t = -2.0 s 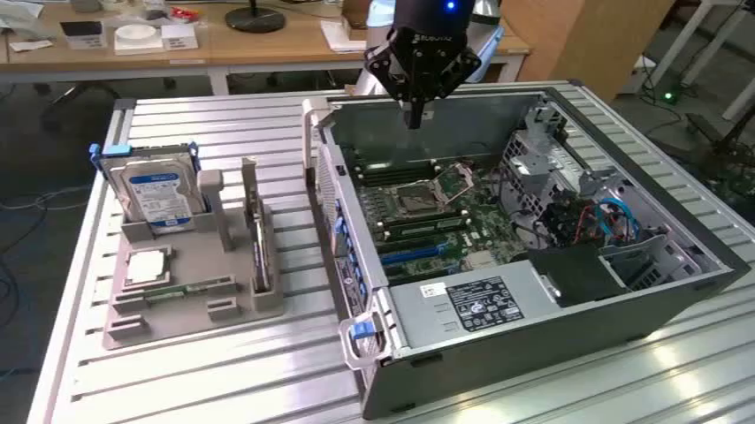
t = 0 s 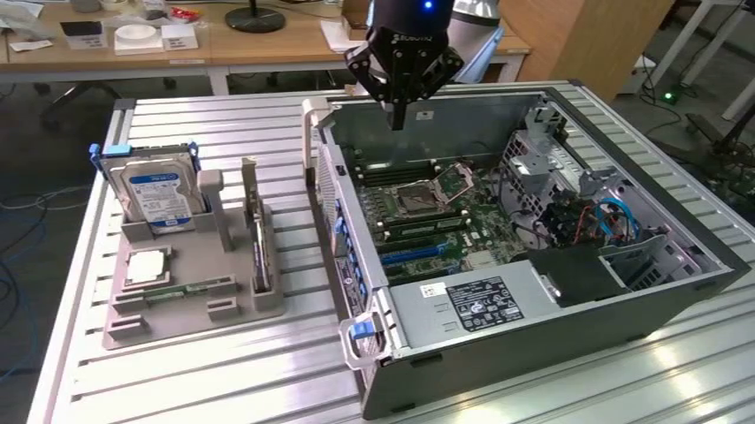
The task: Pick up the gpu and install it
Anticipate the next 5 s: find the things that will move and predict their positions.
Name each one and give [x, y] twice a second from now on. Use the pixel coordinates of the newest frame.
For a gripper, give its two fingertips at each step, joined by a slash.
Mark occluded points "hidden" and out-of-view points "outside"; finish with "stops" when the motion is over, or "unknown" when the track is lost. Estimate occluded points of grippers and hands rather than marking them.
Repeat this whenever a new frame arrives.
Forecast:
gripper: [394, 126]/[393, 126] [388, 127]/[388, 127] [382, 127]/[382, 127] [377, 128]/[376, 128] [372, 128]/[371, 128] [368, 129]/[367, 129] [364, 129]/[363, 129] [360, 129]/[360, 129] [357, 130]/[356, 130] [353, 130]/[352, 130] [349, 131]/[348, 131]

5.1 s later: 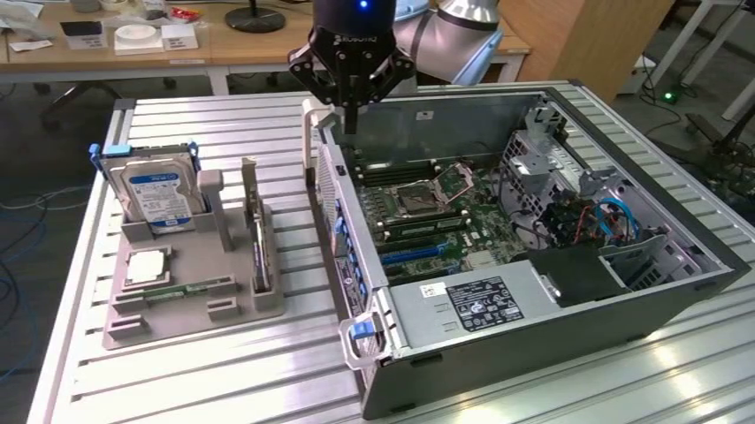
gripper: [348, 131]/[347, 131] [343, 131]/[342, 131] [338, 131]/[338, 131] [333, 132]/[332, 132] [328, 132]/[327, 132] [323, 133]/[322, 133] [318, 133]/[317, 133] [312, 134]/[312, 134] [307, 134]/[307, 134] [302, 135]/[301, 135] [297, 135]/[296, 135]

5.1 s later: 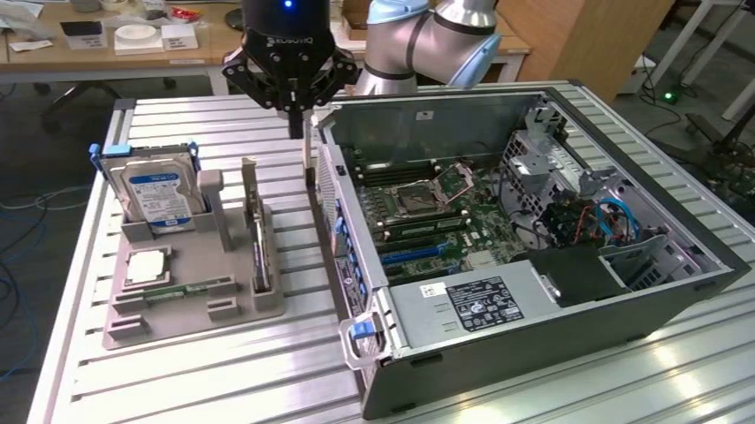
gripper: [296, 136]/[295, 136] [290, 136]/[290, 136] [285, 137]/[285, 137] [280, 137]/[279, 137] [274, 138]/[274, 138] [268, 138]/[268, 138] [262, 139]/[262, 139] [256, 139]/[256, 139] [250, 140]/[250, 140] [244, 141]/[243, 141] [238, 141]/[237, 141]

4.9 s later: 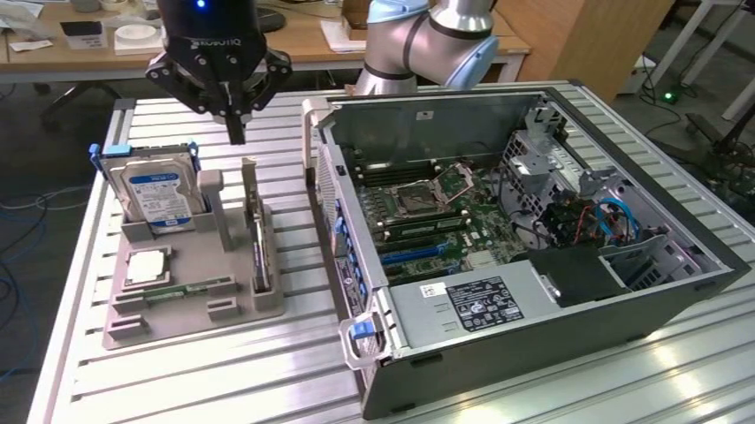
gripper: [239, 141]/[238, 141] [234, 142]/[233, 142] [233, 142]/[233, 142] [233, 142]/[233, 142] [233, 142]/[233, 142] [235, 142]/[231, 142] [246, 141]/[221, 142] [255, 139]/[211, 141] [262, 136]/[202, 139] stops

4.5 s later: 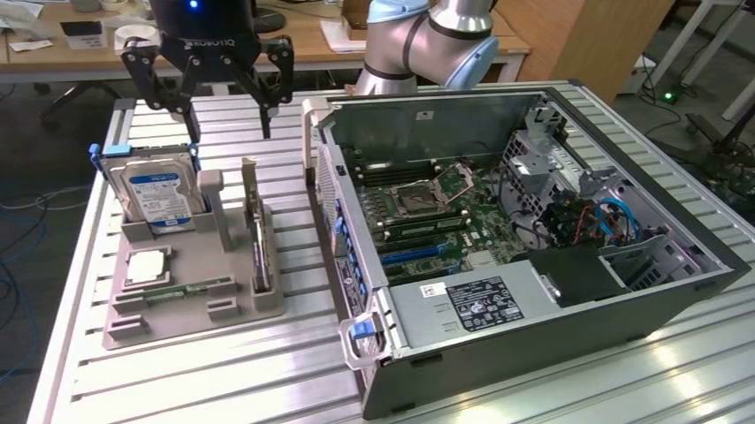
gripper: [263, 135]/[200, 139] [263, 136]/[200, 142] [263, 136]/[200, 142] [263, 140]/[199, 146] [262, 143]/[199, 150] [263, 146]/[200, 152] [266, 148]/[204, 156] [268, 151]/[206, 159] stops

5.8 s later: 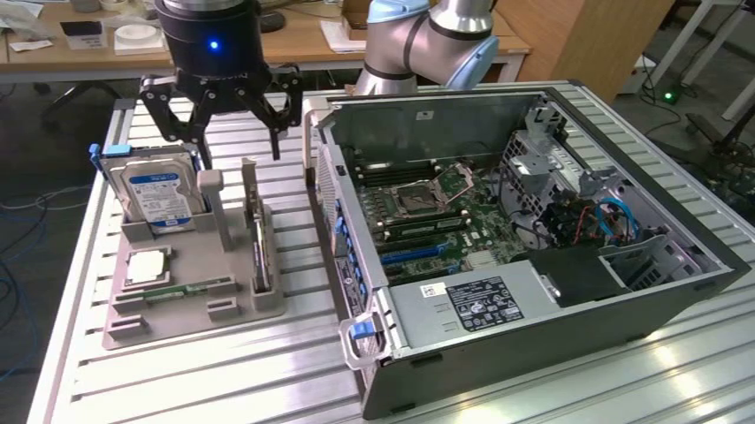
gripper: [273, 157]/[212, 165] [273, 159]/[212, 167] [273, 163]/[213, 171] [274, 168]/[215, 177] [275, 173]/[216, 182] [275, 177]/[217, 186] [275, 181]/[218, 190] [276, 184]/[219, 193] [276, 187]/[219, 196] [277, 190]/[220, 198] [274, 193]/[217, 200]

